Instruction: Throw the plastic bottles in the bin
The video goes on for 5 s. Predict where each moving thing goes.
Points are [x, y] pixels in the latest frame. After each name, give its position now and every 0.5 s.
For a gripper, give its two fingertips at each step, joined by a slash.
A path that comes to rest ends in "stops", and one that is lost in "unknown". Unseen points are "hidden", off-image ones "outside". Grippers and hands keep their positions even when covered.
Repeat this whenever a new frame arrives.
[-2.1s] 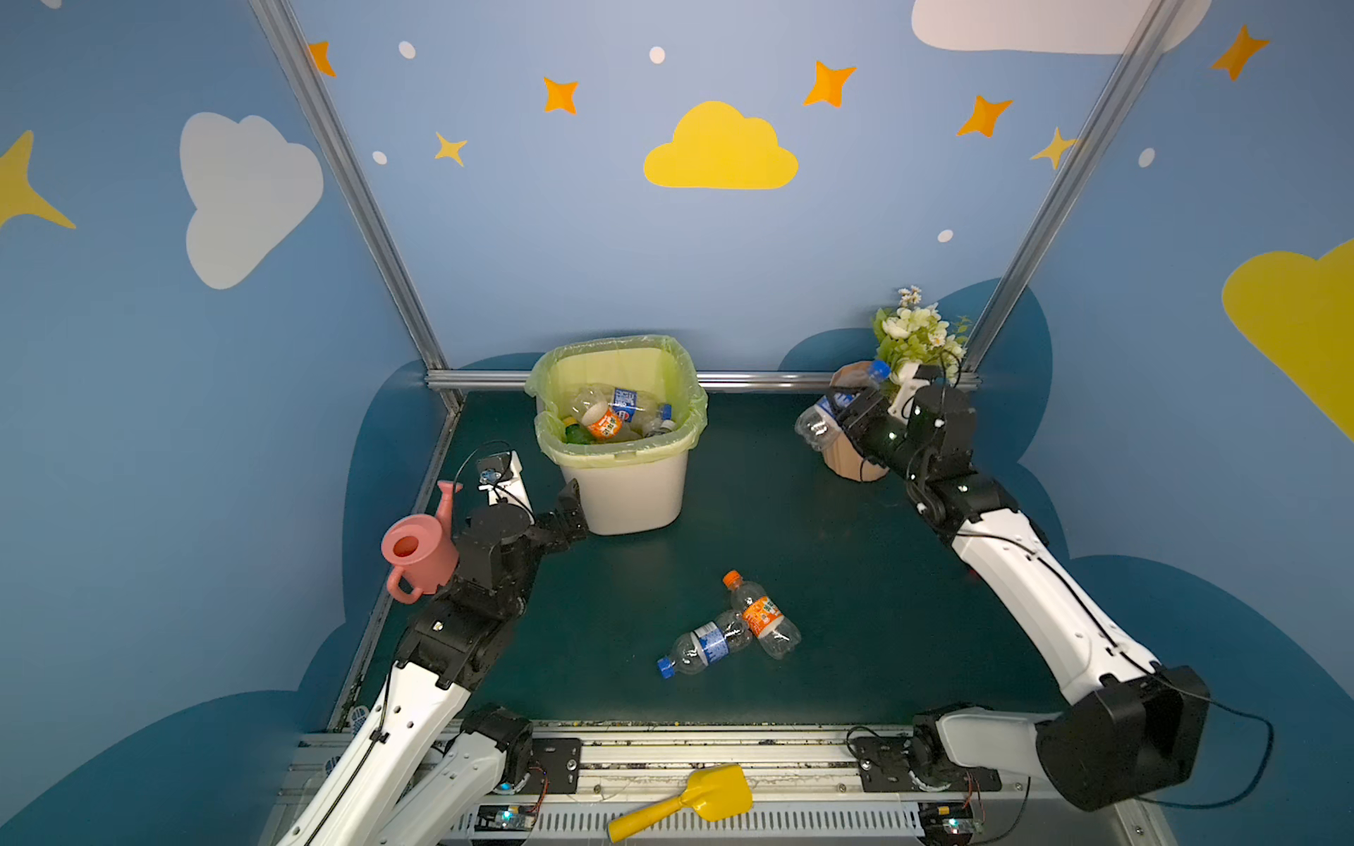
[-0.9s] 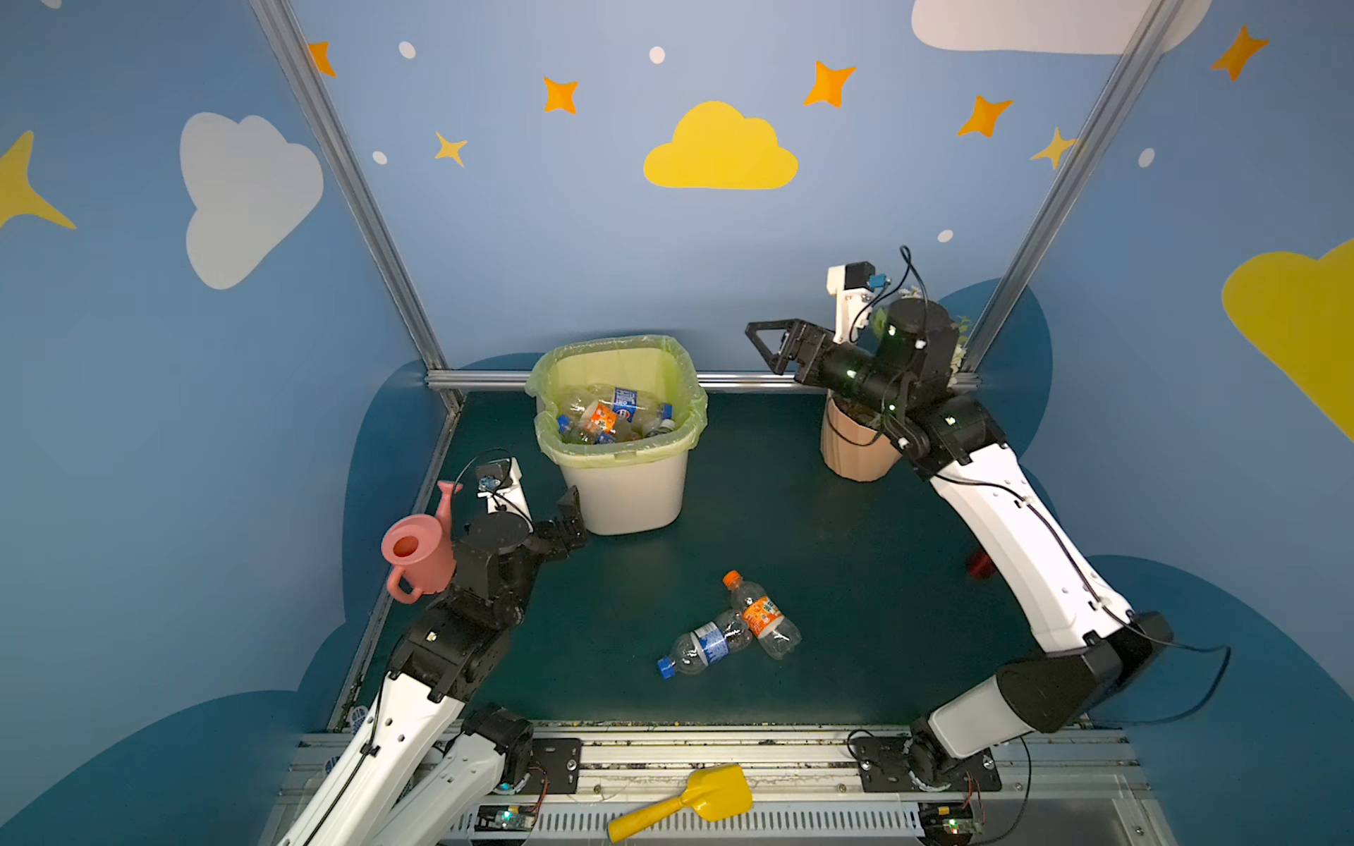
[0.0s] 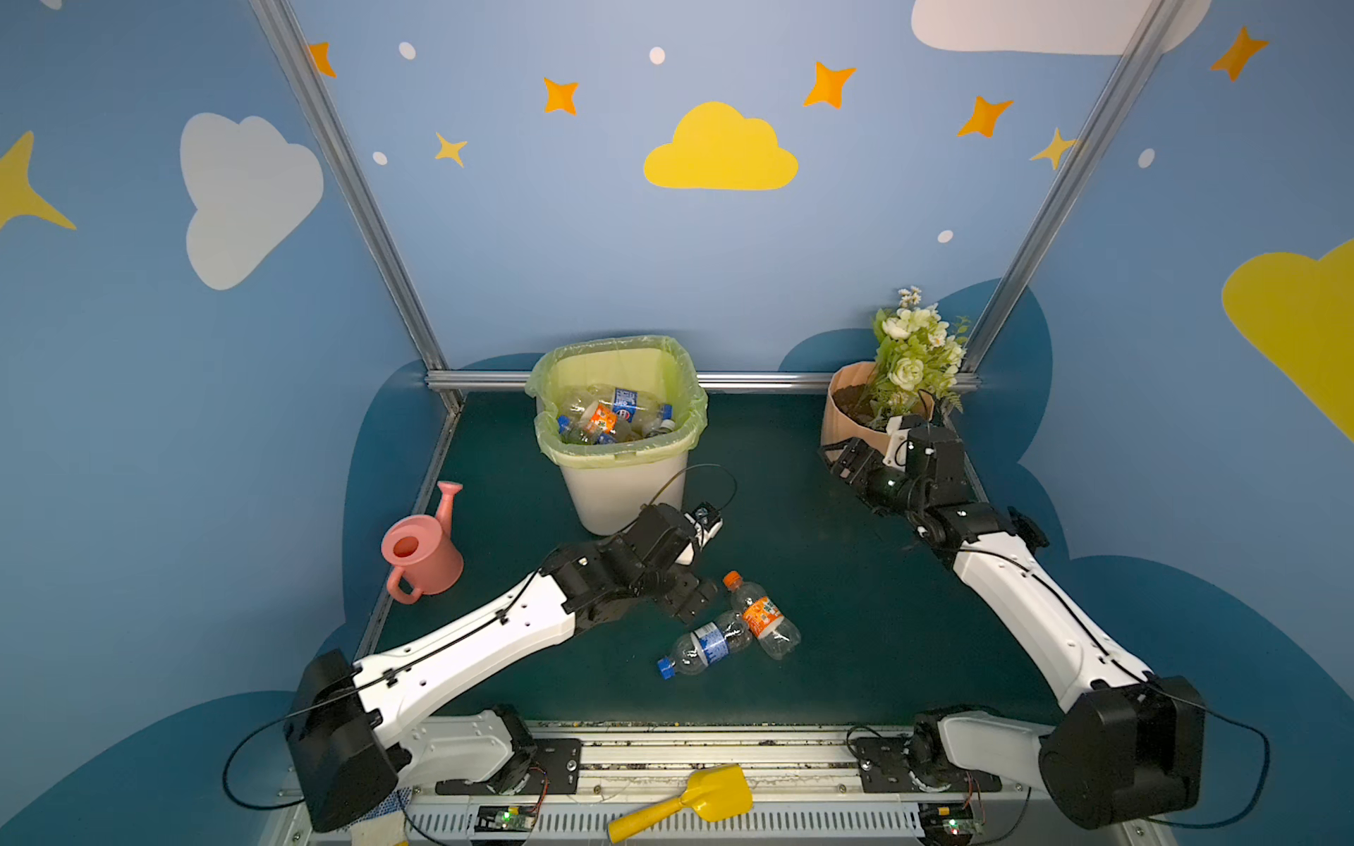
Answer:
clear bottle with blue cap: [707, 643] [707, 643] [707, 643] [707, 643] [705, 640] [699, 578] [679, 474] [628, 371] [637, 399] stops
left gripper: [696, 580]/[690, 622] [698, 615]/[716, 642] [700, 630]/[719, 656] [702, 632]/[717, 658] [701, 631]/[715, 654] [690, 572]/[706, 601] [664, 477]/[686, 505] [617, 366]/[653, 379] [646, 340]/[647, 392] [626, 326]/[624, 393] [584, 397]/[592, 454]
right gripper: [823, 450]/[842, 478] [825, 454]/[846, 482] [832, 459]/[855, 487] [839, 463]/[862, 490] [842, 463]/[865, 492] [842, 463]/[865, 493] [842, 463]/[865, 493] [839, 462]/[865, 494] [835, 468]/[857, 498] [820, 473]/[827, 502] [762, 523]/[762, 541]

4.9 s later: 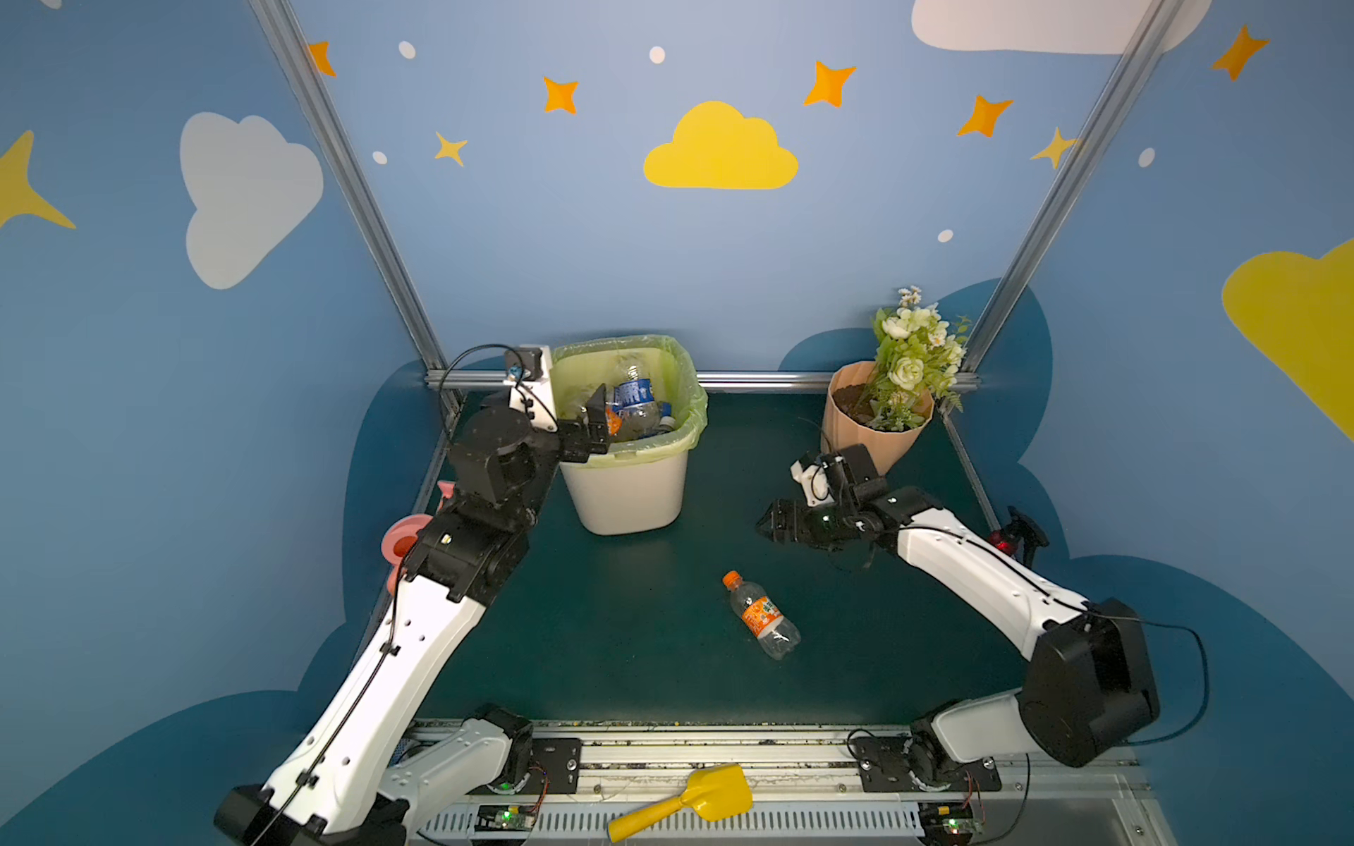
clear bottle with orange cap: [764, 615] [764, 615] [764, 615] [764, 614] [764, 609] [766, 537] [772, 414] [704, 315] [650, 394] [628, 425] [628, 425]
left gripper: [601, 385]/[605, 446] [515, 444]/[539, 487] [483, 471]/[514, 508] [487, 477]/[518, 515] [495, 486]/[523, 522] [501, 497]/[529, 530] [507, 503]/[532, 536] [514, 503]/[539, 539] [516, 503]/[539, 539] [520, 508]/[542, 542] [526, 515]/[547, 547]
right gripper: [766, 508]/[759, 531] [748, 588]/[770, 582] [742, 620]/[775, 603] [745, 620]/[776, 603] [747, 615]/[776, 599] [749, 541]/[780, 532] [749, 418]/[781, 434] [675, 321]/[709, 349] [740, 334]/[774, 385] [784, 378]/[811, 433] [813, 445]/[829, 489]

